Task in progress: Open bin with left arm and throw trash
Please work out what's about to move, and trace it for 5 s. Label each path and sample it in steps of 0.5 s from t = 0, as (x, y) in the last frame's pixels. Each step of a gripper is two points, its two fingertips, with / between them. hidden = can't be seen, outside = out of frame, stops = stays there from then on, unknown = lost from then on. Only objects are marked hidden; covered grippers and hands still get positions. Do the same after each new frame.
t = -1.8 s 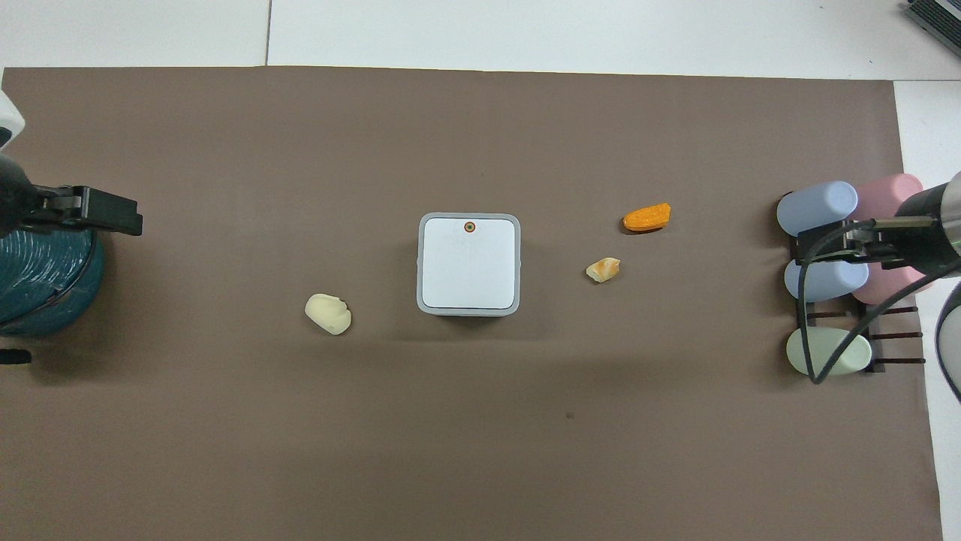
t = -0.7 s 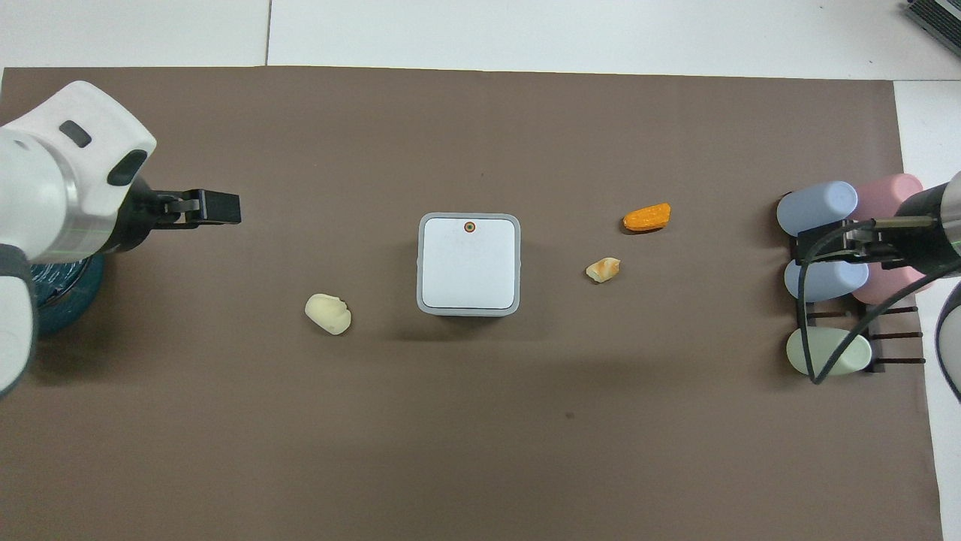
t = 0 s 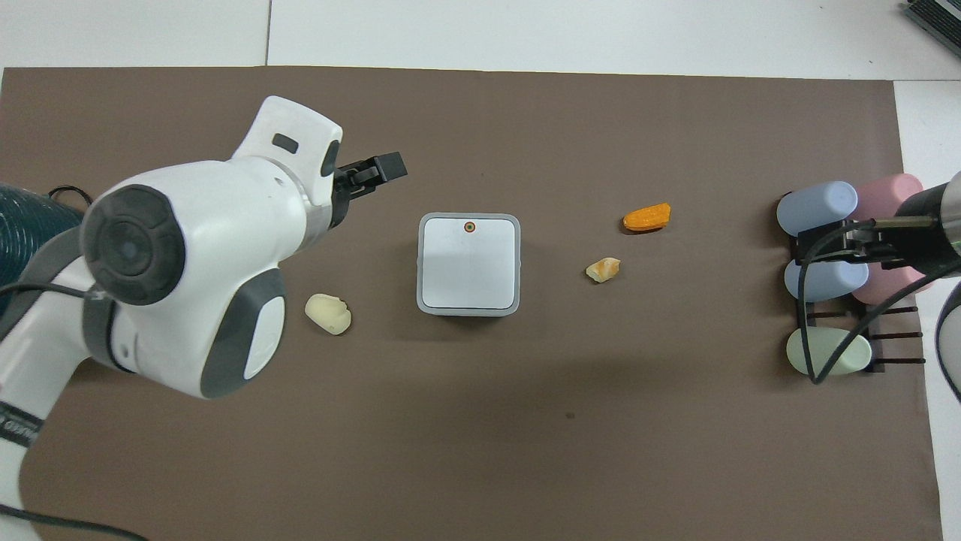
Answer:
white bin lid: (468, 263) (468, 263) (468, 263) (468, 263) (468, 263) (468, 274) (468, 298) stops
small pale yellow-orange scrap: (604, 269) (604, 269) (604, 269) (604, 269) (604, 269) (604, 269) hidden hidden (502, 236) (486, 242) (473, 244)
robot's left gripper: (394, 165)/(334, 189) (425, 184)/(401, 193) (457, 200)/(442, 205) (469, 209)/(455, 214) (470, 214)/(464, 216) (439, 187)/(432, 189) (379, 191)/(364, 195) (369, 237)/(311, 251) (357, 293)/(302, 306) (346, 310)/(294, 323) (337, 306)/(300, 317)
robot's right gripper: (884, 258)/(802, 255) (882, 267)/(800, 264) (851, 256)/(775, 253) (723, 266)/(661, 262) (657, 252)/(604, 250) (624, 269)/(576, 267) (606, 268)/(593, 267) (606, 231)/(602, 230) (532, 218)/(527, 216) (501, 248)/(481, 239) (532, 244)/(480, 218)

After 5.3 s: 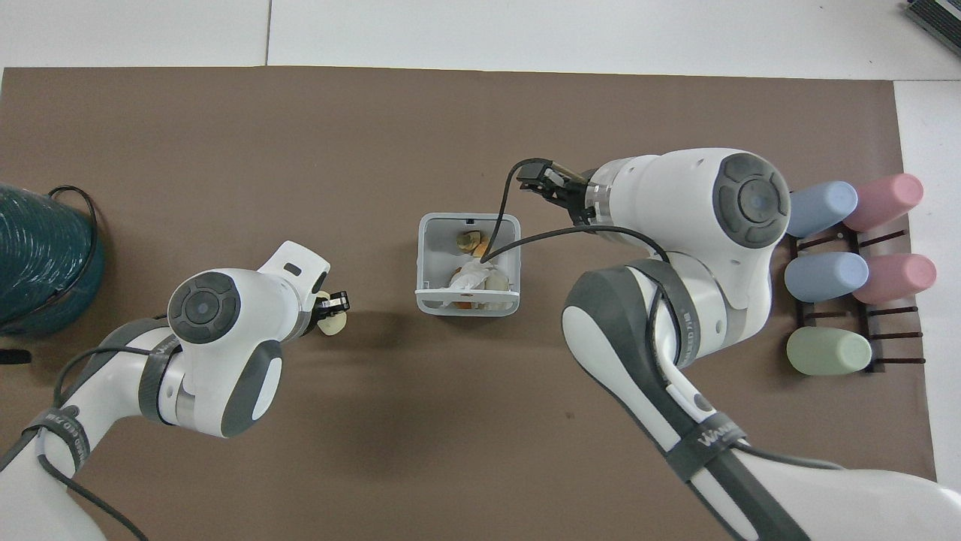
cream-colored lump: (329, 314) (344, 278) (400, 221) (456, 263) (442, 266) stops
oblong orange scrap: hidden (647, 218) (647, 218) (647, 218) (640, 200) (547, 209) (494, 232) (467, 252) stops
robot's left gripper: (330, 307)/(316, 311) (330, 260)/(324, 262) (381, 201)/(375, 206) (475, 198)/(437, 223) (429, 181)/(376, 215) (280, 172)/(216, 195) (118, 217)/(33, 226) (118, 239)/(32, 241) stops
robot's right gripper: (576, 218)/(528, 186) (656, 204)/(616, 166) (672, 231)/(638, 192) (662, 231)/(635, 199) (655, 200)/(641, 184) (562, 206)/(547, 189) (508, 232)/(493, 213) (505, 261)/(471, 219) (536, 239)/(495, 193) (684, 227)/(620, 196) (808, 239)/(733, 222)

